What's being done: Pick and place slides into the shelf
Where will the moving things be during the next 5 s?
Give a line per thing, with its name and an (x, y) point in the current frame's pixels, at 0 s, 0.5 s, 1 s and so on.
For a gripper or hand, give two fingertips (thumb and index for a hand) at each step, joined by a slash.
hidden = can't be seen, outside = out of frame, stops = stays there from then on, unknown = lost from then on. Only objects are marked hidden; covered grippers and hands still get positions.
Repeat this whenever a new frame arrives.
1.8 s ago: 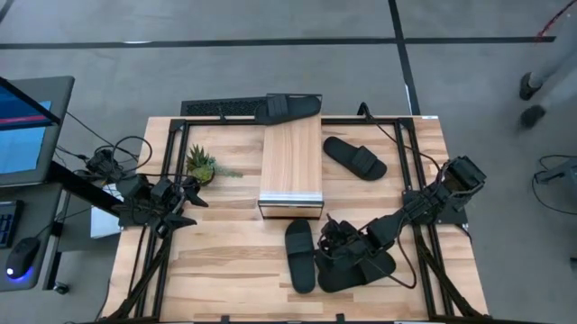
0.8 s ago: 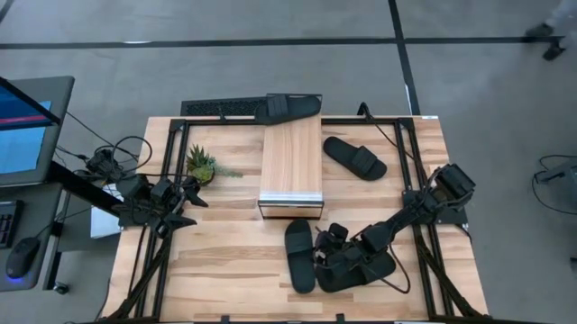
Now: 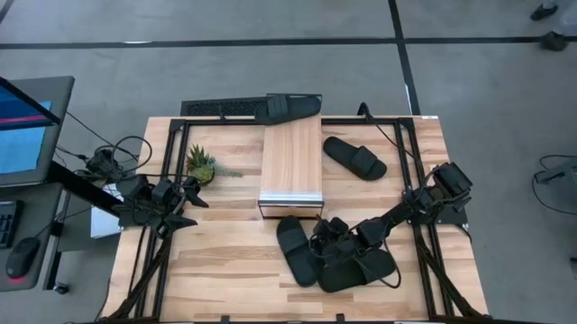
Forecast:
black slide sandal: (298, 252) (296, 262) (295, 273) (298, 267) (305, 237) (322, 187) (328, 152) (319, 140) (303, 139) (294, 139) (293, 135)
robot's left gripper: (208, 208)/(198, 223) (210, 210)/(199, 225) (209, 210)/(199, 225) (209, 210)/(199, 225) (209, 210)/(198, 225) (211, 203)/(202, 218) (210, 180)/(207, 195) (208, 172)/(207, 186) stops
robot's right gripper: (307, 243)/(307, 243) (307, 251)/(307, 251) (302, 261)/(302, 261) (297, 268)/(297, 268) (307, 233)/(307, 233) (326, 170)/(326, 170) (331, 133)/(331, 133) (318, 124)/(318, 124) (300, 124)/(300, 124) (293, 127)/(293, 127) (291, 121)/(291, 121)

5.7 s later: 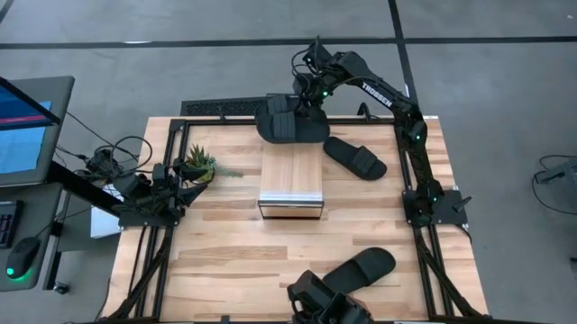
operator's hand: (339, 295)/(323, 304) (337, 293)/(320, 302) (339, 290)/(321, 299) (336, 290)/(318, 300) (335, 292)/(318, 301) (337, 293)/(320, 302) (340, 293)/(322, 302) (342, 293)/(324, 302) (343, 293)/(325, 302) (353, 295)/(335, 304) outside
robot's right gripper: (292, 116)/(292, 116) (289, 123)/(289, 123) (288, 118)/(288, 118) (287, 116)/(287, 116) (285, 119)/(284, 116) (287, 120)/(287, 118) (290, 121)/(289, 118) (290, 121)/(289, 118) (292, 121)/(291, 118) (298, 112)/(297, 109) (306, 96)/(306, 95)

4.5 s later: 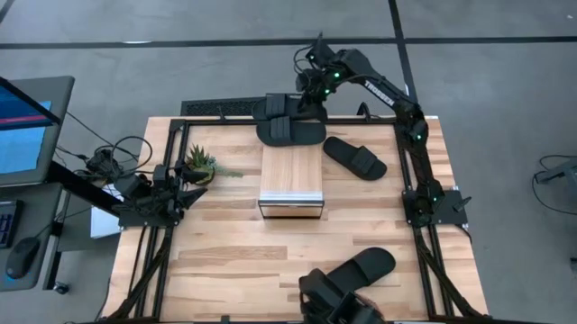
robot's right gripper: (298, 112)/(297, 109) (306, 96)/(306, 95) (353, 134)/(353, 134) (353, 142)/(353, 142) (343, 159)/(343, 159) (333, 169)/(333, 169) (292, 121)/(292, 121) (311, 142)/(311, 142) (327, 169)/(327, 169) (347, 160)/(347, 160) (365, 162)/(365, 162)

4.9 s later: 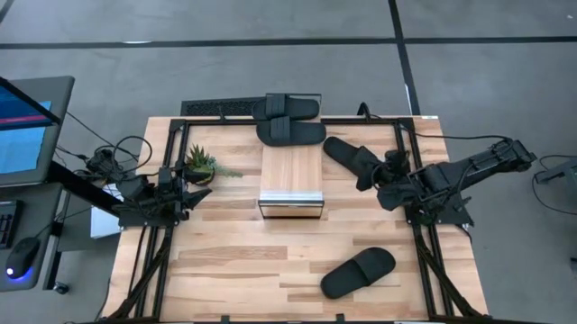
robot's right gripper: (362, 161)/(362, 161) (364, 172)/(364, 172) (375, 184)/(378, 184) (369, 175)/(371, 175) (368, 162)/(368, 161) (389, 138)/(390, 136) (374, 152)/(374, 152) (374, 164)/(376, 165) (376, 167)/(378, 169) (377, 174)/(382, 178) (377, 177)/(383, 181)

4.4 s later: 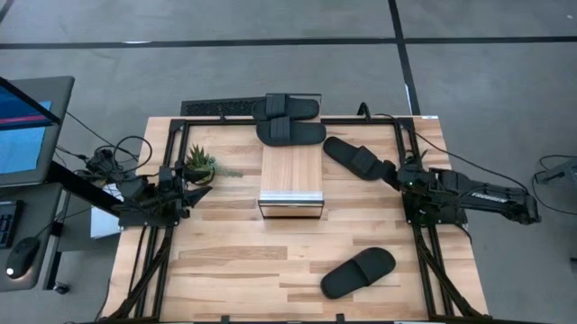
black slide sandal: (354, 158) (354, 158) (353, 158) (352, 158) (355, 158) (357, 158) (367, 148) (382, 131) (389, 108) (362, 95) (342, 123)
robot's right gripper: (377, 173)/(381, 176) (377, 177)/(383, 181) (375, 175)/(382, 180) (373, 177)/(377, 180) (378, 179)/(379, 180) (386, 167)/(386, 167) (392, 158)/(392, 159) (411, 139)/(411, 140) (421, 118)/(421, 118) (398, 102)/(398, 102) (355, 121)/(355, 121)

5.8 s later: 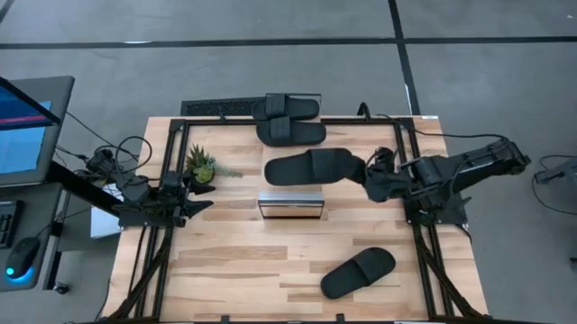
black slide sandal: (309, 167) (302, 178) (298, 183) (298, 183) (299, 184) (298, 186) stops
robot's right gripper: (346, 169)/(346, 169) (339, 183)/(339, 183) (334, 187)/(334, 187) (334, 188)/(334, 188) (335, 186)/(335, 186) (334, 190)/(334, 190) (334, 193)/(334, 193) stops

